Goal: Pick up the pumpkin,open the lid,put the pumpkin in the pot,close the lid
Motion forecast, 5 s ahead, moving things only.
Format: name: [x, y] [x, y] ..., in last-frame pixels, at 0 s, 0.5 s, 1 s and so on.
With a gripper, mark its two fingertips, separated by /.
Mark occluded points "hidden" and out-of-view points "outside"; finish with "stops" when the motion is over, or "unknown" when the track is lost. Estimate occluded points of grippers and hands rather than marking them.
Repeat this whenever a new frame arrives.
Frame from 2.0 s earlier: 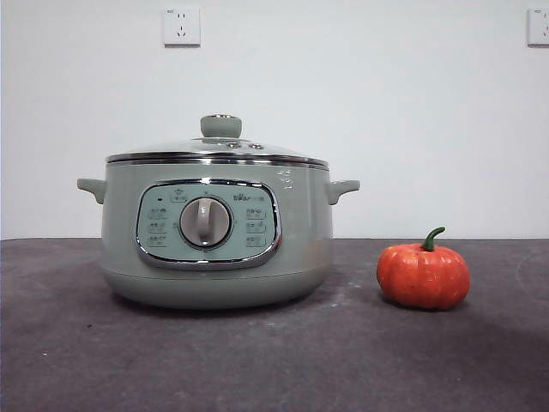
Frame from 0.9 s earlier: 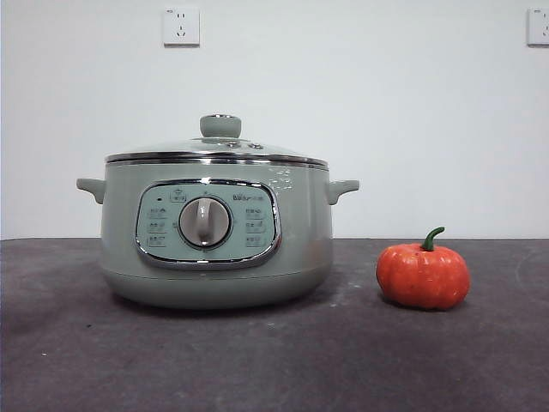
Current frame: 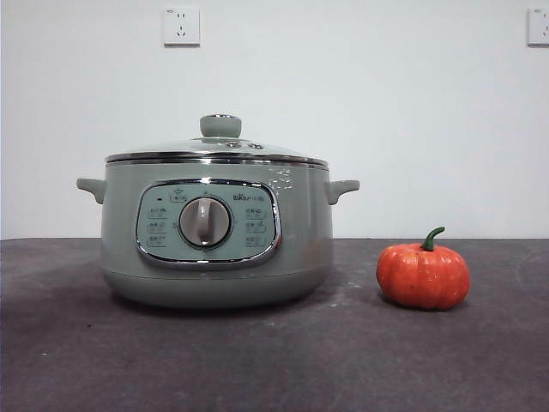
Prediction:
orange pumpkin: [423, 274] [423, 274] [423, 274] [423, 274] [423, 274] [423, 274] [429, 214] [453, 106] [492, 26] [505, 0] [505, 0]
left gripper: outside outside outside outside outside outside outside outside [197, 135]/[250, 117] [201, 138]/[257, 125] [207, 134]/[241, 130]
right gripper: outside outside outside [447, 68]/[520, 113] [396, 194]/[469, 207] [389, 269]/[462, 270] [393, 224]/[468, 222] [398, 152]/[474, 152] outside outside outside

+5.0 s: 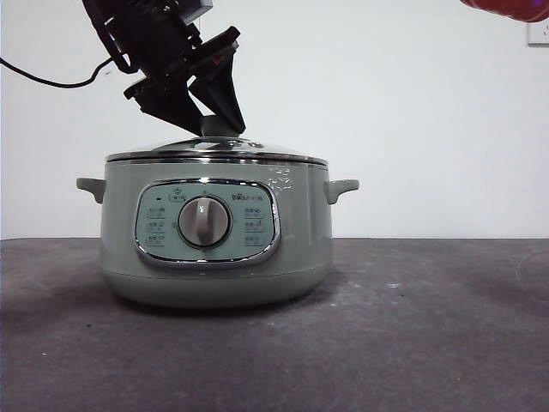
orange pumpkin: [505, 0] [499, 1] [364, 50] [253, 101] [214, 161] hidden hidden hidden hidden hidden hidden
glass lid with green knob: [218, 147] [203, 103] [116, 0] hidden hidden hidden hidden hidden [147, 37] [199, 114] [220, 139]
left gripper: [208, 136]/[242, 132] [191, 86]/[227, 79] outside outside outside outside outside outside outside [204, 123]/[238, 118] [209, 122]/[244, 118]
right gripper: outside outside [323, 45]/[397, 74] [218, 102]/[281, 122] [188, 183]/[248, 188] [194, 209]/[257, 213] [189, 211]/[263, 215] [238, 75]/[304, 77] outside outside outside

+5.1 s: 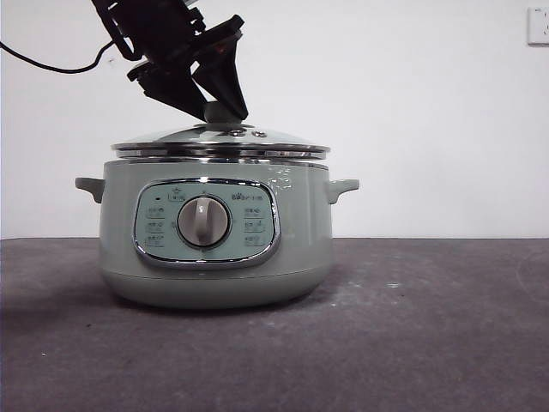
left gripper: [210, 122]/[244, 118] [212, 129]/[246, 126] [211, 134]/[245, 130] [208, 135]/[248, 128] [204, 135]/[253, 126] [142, 74]/[197, 43] outside outside outside outside outside

